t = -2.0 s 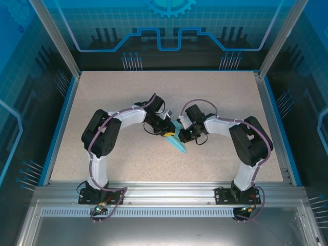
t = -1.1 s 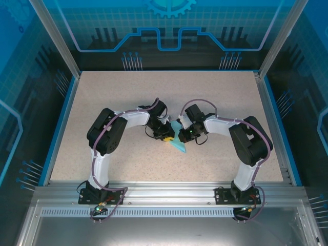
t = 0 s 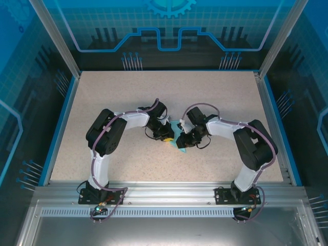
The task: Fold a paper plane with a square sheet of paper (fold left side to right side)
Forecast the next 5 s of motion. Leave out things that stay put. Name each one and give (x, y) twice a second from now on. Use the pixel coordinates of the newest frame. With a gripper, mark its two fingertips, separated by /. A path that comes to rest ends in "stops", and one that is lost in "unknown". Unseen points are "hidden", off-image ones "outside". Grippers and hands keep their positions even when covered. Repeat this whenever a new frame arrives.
robot's left gripper: (172, 141)/(173, 140) (172, 141)/(173, 140) (172, 141)/(173, 140) (173, 142)/(174, 141) (173, 142)/(174, 142) (173, 142)/(174, 142) (172, 142)/(174, 142) (174, 145)/(176, 145) (178, 149)/(179, 148) (177, 149)/(178, 149) (171, 144)/(172, 144)
robot's right gripper: (177, 147)/(179, 147) (179, 149)/(181, 149) (179, 151)/(181, 151) (181, 153)/(182, 153) (183, 157)/(185, 157) (183, 151)/(184, 151) (184, 154)/(185, 154) stops

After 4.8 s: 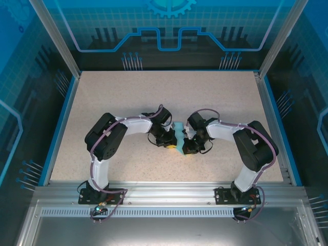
robot's left gripper: (174, 147)/(175, 146) (164, 140)/(165, 139) (150, 133)/(158, 130) (146, 137)/(156, 132) (161, 139)/(170, 134) (171, 135)/(175, 133) (172, 135)/(173, 134) stops
robot's right gripper: (185, 154)/(185, 154) (185, 154)/(185, 154) (185, 152)/(188, 152) (186, 143)/(194, 141) (184, 141)/(192, 139) (185, 140)/(192, 139) (191, 134)/(202, 130) (182, 149)/(193, 140) (178, 153)/(188, 143) (174, 152)/(183, 142) (177, 149)/(183, 143)

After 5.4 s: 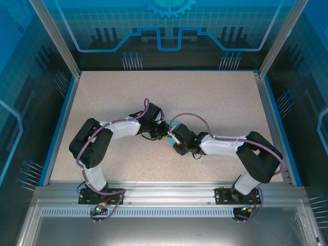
robot's left gripper: (169, 136)/(172, 134) (164, 136)/(171, 133) (154, 122)/(163, 116) (144, 133)/(155, 126) (156, 139)/(165, 133) (167, 136)/(174, 132) (170, 136)/(176, 133) stops

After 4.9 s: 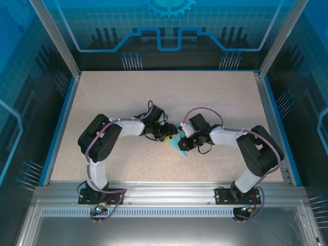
robot's right gripper: (179, 147)/(181, 146) (179, 144)/(182, 143) (181, 138)/(184, 137) (179, 140)/(182, 139) (180, 139)/(180, 139) (182, 138)/(182, 138) (182, 139)/(183, 139) stops

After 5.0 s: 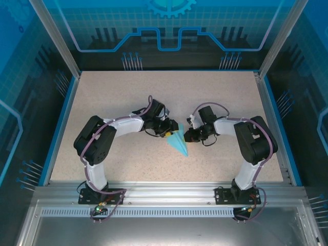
robot's left gripper: (172, 134)/(178, 131) (178, 132)/(182, 130) (177, 134)/(182, 132) (177, 135)/(181, 132) (177, 135)/(181, 132) (177, 135)/(181, 132) (177, 135)/(181, 133) (177, 135)/(181, 133) (176, 134)/(180, 131) (170, 126)/(174, 124) (160, 115)/(165, 112)
robot's right gripper: (184, 140)/(184, 140) (184, 140)/(184, 140) (184, 140)/(184, 140) (183, 138)/(186, 138) (180, 147)/(182, 147) (180, 150)/(183, 150) (181, 152)/(184, 153) (184, 154)/(185, 155) stops

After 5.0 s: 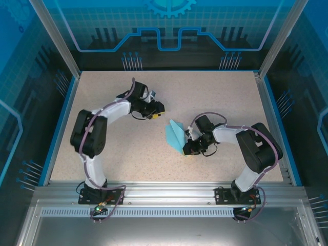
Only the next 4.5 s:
robot's left gripper: (160, 115)/(165, 112) (176, 133)/(180, 131) stops
robot's right gripper: (184, 155)/(185, 155) (184, 155)/(185, 155) (184, 155)/(185, 155) (186, 155)/(187, 155) (182, 140)/(182, 140) (176, 141)/(176, 141) (176, 140)/(176, 140) (178, 142)/(178, 142) (180, 145)/(180, 145) (182, 147)/(182, 147)

